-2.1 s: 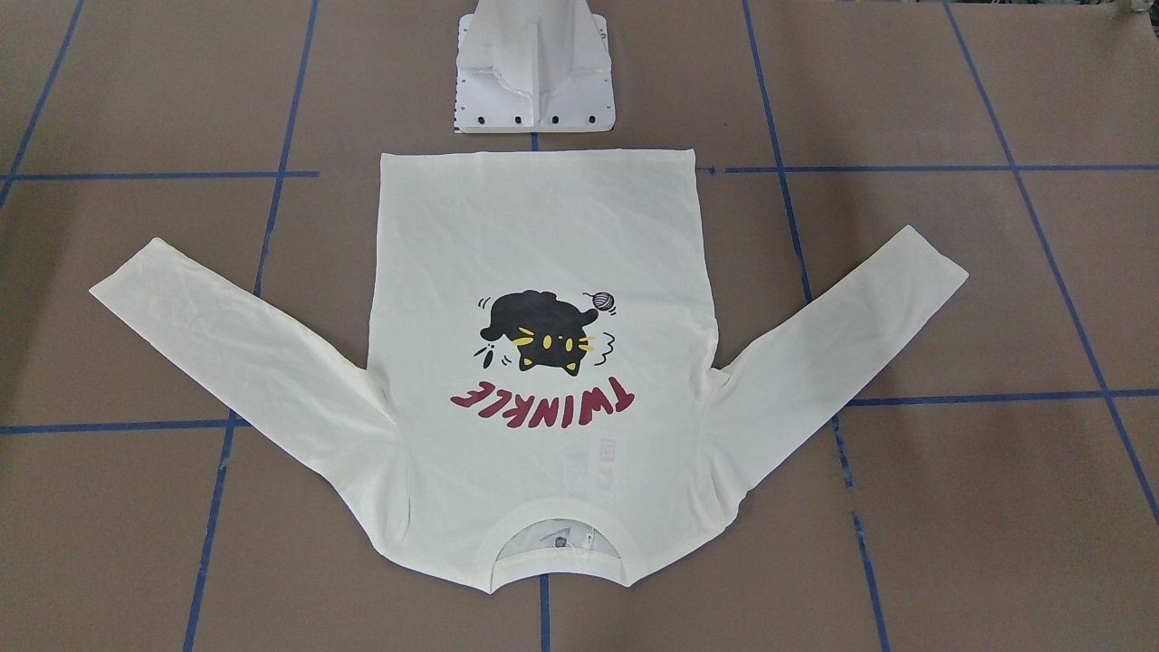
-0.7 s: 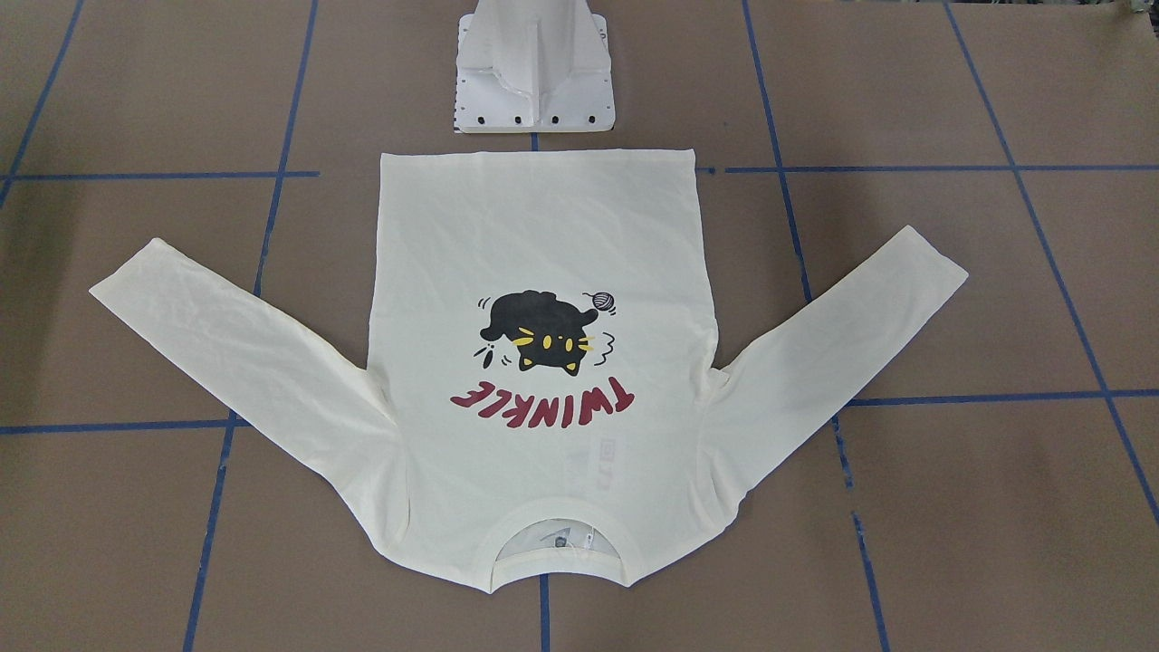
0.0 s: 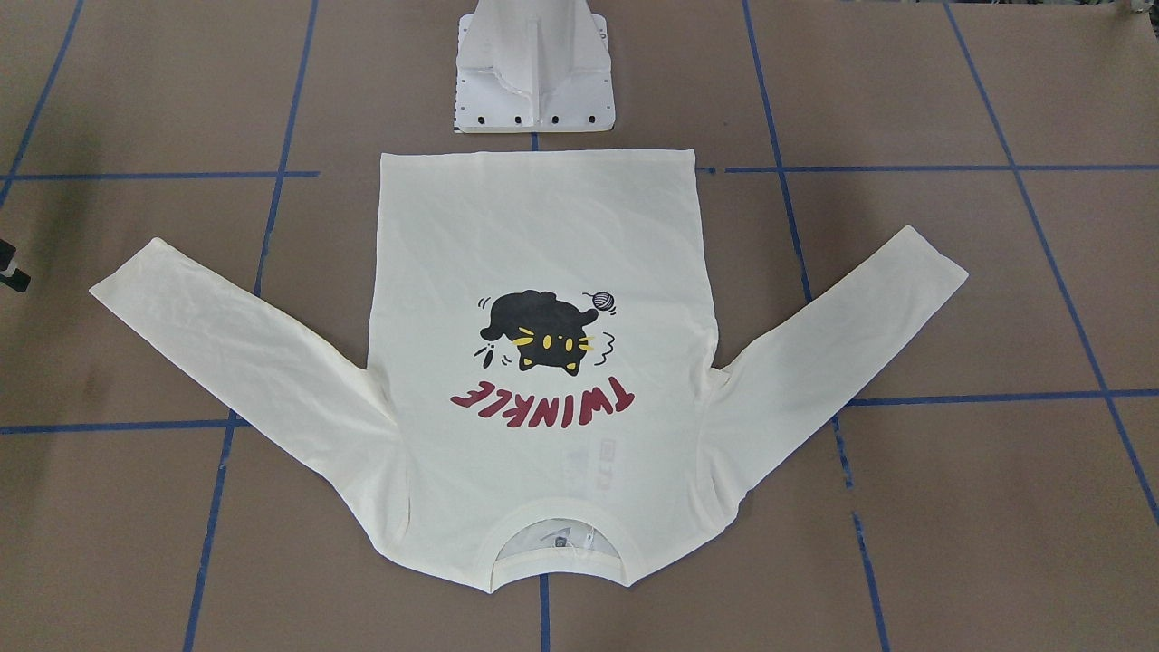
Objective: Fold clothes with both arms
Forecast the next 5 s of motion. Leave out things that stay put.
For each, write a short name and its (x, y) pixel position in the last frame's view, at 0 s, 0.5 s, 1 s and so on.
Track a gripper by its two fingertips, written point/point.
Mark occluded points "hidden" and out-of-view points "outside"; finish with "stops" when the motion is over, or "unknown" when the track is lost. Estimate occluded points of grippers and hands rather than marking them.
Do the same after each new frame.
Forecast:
robot's right gripper: (24, 289)/outside (96, 260)/(33, 268) (152, 267)/(93, 275) (148, 272)/(89, 278) (154, 269)/(94, 274) (157, 266)/(100, 271) (150, 268)/(111, 271) (152, 268)/(113, 272) (148, 268)/(123, 270) (140, 269)/(139, 269) (173, 281)/(172, 282)

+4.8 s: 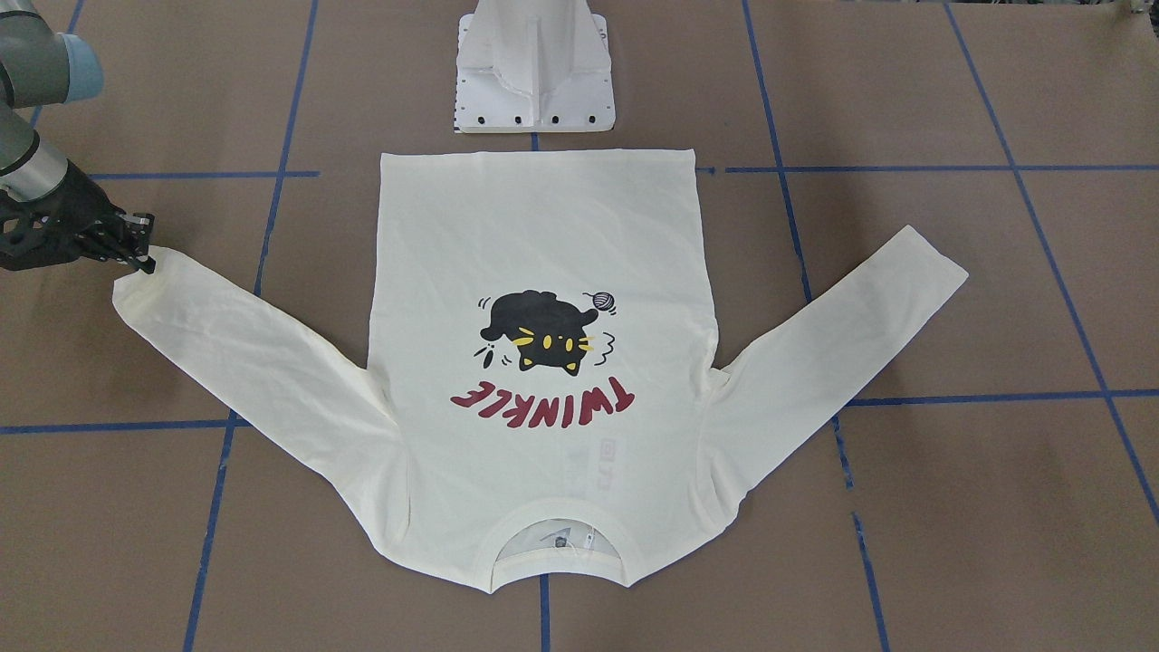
white long-sleeved cat shirt: (540, 366) (549, 369) (561, 371) (577, 371) stops
robot's left gripper: outside outside outside outside outside outside outside outside outside outside/(1115, 314) (1048, 271)/(999, 279)
robot's right gripper: (155, 272)/(154, 272) (222, 314)/(221, 314) (314, 391)/(313, 391) (423, 452)/(421, 452) (586, 465)/(585, 466) (679, 437)/(678, 437) (704, 414)/(703, 415) (752, 381)/(717, 395) (740, 371)/(668, 389) (588, 390)/(514, 393) (381, 378)/(304, 387)

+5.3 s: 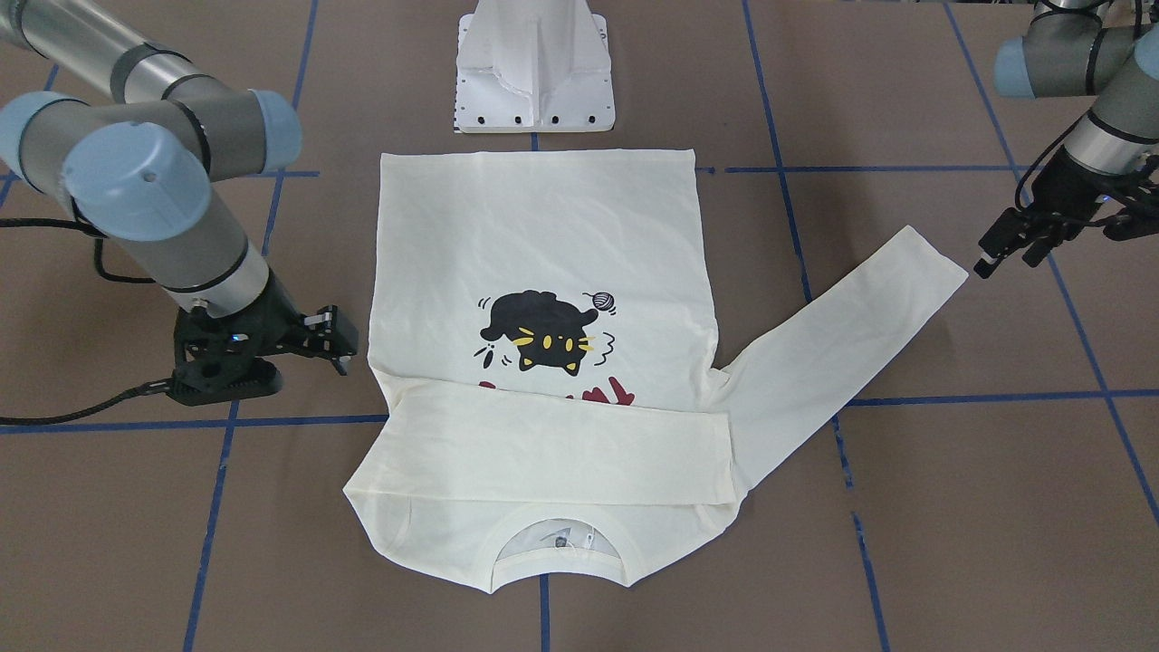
white long-sleeved cat shirt: (583, 369) (583, 369) (583, 369) (583, 369) (583, 369) (583, 369) (583, 369) (581, 370) (576, 372) (566, 374) (558, 375)
robot's left gripper: (1001, 260)/(959, 272) (964, 247)/(926, 263) (957, 246)/(919, 263) (955, 248)/(917, 263) (947, 254)/(921, 264) (941, 256)/(922, 264) (929, 261)/(927, 261) (917, 258)/(916, 258) (882, 291)/(880, 292) (849, 354)/(848, 355) (743, 409)/(742, 410)
robot's right gripper: (305, 355)/(228, 369) (268, 338)/(192, 353) (267, 337)/(191, 352) (267, 337)/(190, 352) (267, 337)/(190, 352) (266, 337)/(190, 352) (266, 337)/(189, 352) (251, 336)/(174, 349) (200, 319)/(123, 328) (149, 292)/(72, 296) (135, 283)/(60, 287)

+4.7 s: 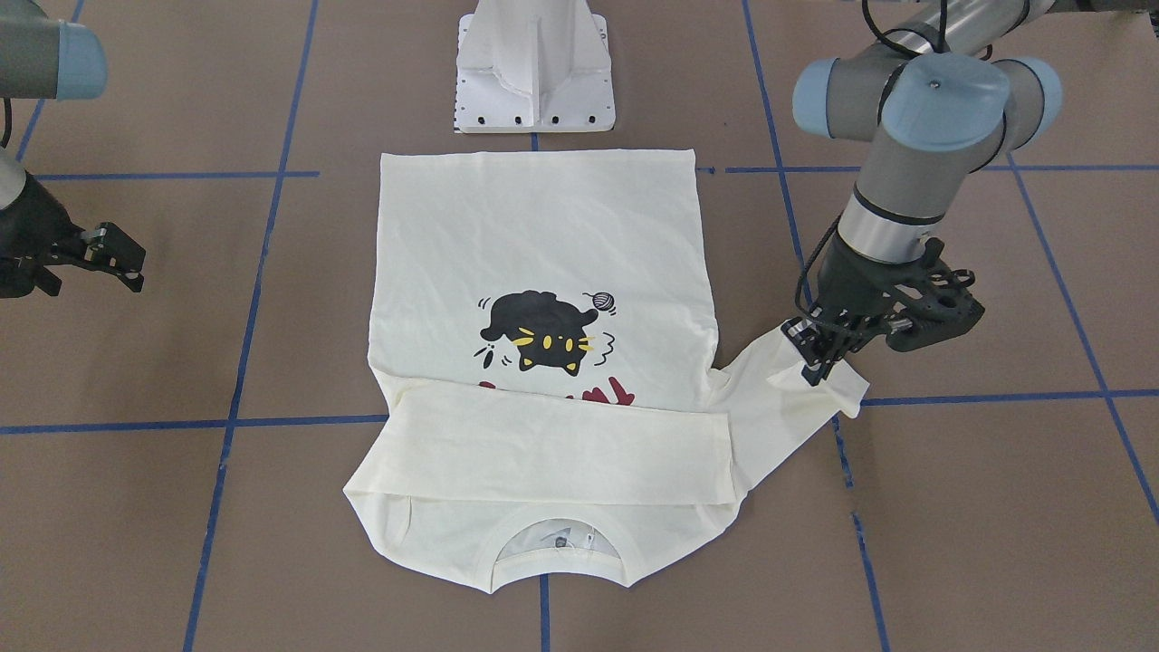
robot's left gripper: (815, 379)/(814, 379) (666, 418)/(664, 418) (516, 405)/(514, 405) (466, 419)/(464, 419) (445, 422)/(443, 422) (419, 421)/(411, 421) (436, 418)/(376, 421) (511, 380)/(437, 380) (634, 300)/(563, 294) (713, 240)/(642, 230) (725, 220)/(653, 208)
robot's right gripper: (139, 287)/(62, 291) (136, 282)/(61, 286) (136, 285)/(62, 288) (134, 287)/(61, 290) (133, 289)/(60, 292) (134, 290)/(60, 293) (137, 292)/(63, 295) (162, 292)/(89, 297) (268, 269)/(205, 273) (367, 222)/(309, 225) (416, 192)/(361, 195)

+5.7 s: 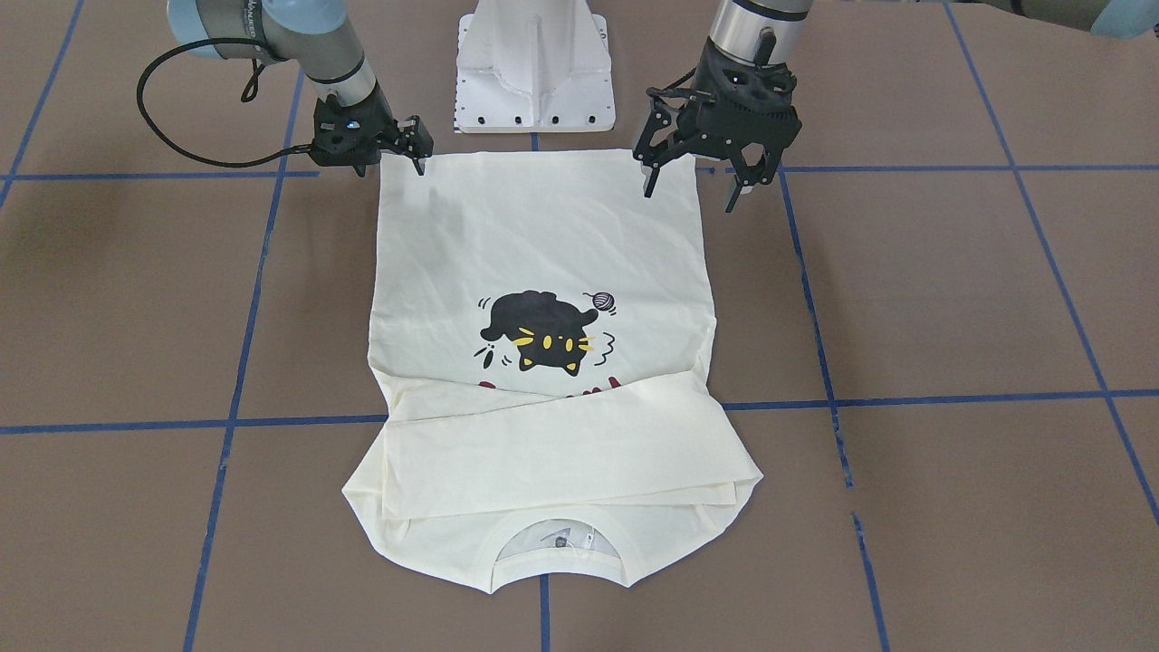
robot's left gripper: (722, 210)/(650, 196) (722, 209)/(649, 195) (722, 209)/(649, 195) (722, 210)/(650, 196) (748, 208)/(679, 201) (745, 174)/(687, 178) (719, 150)/(668, 161) (706, 150)/(660, 162) (701, 152)/(656, 163) (700, 157)/(661, 166) (696, 160)/(666, 167)
robot's right gripper: (420, 172)/(366, 174) (419, 165)/(371, 165) (402, 169)/(386, 169) (391, 169)/(390, 169) (393, 161)/(391, 161) (397, 154)/(395, 154) stops

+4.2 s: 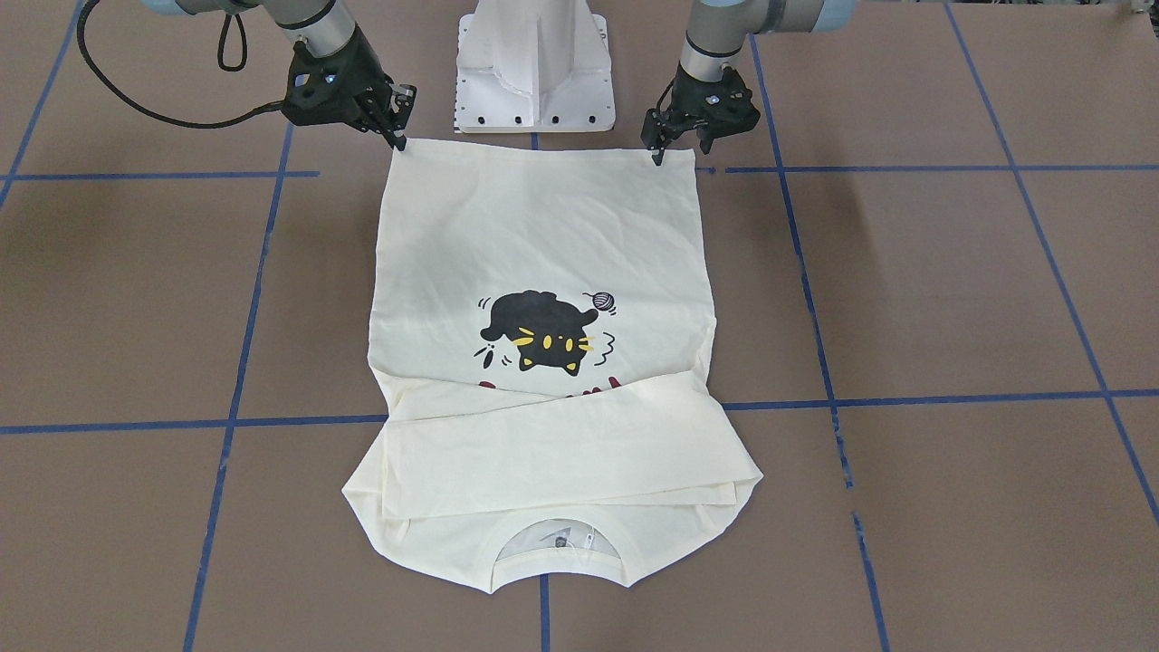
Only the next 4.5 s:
robot's left gripper: (701, 154)/(657, 164) (698, 159)/(663, 167) (694, 161)/(667, 167) (689, 162)/(671, 166) (698, 162)/(680, 167) (704, 161)/(682, 166) (700, 160)/(682, 165) (693, 162)/(690, 162) (690, 156)/(690, 157) (691, 134)/(691, 134)

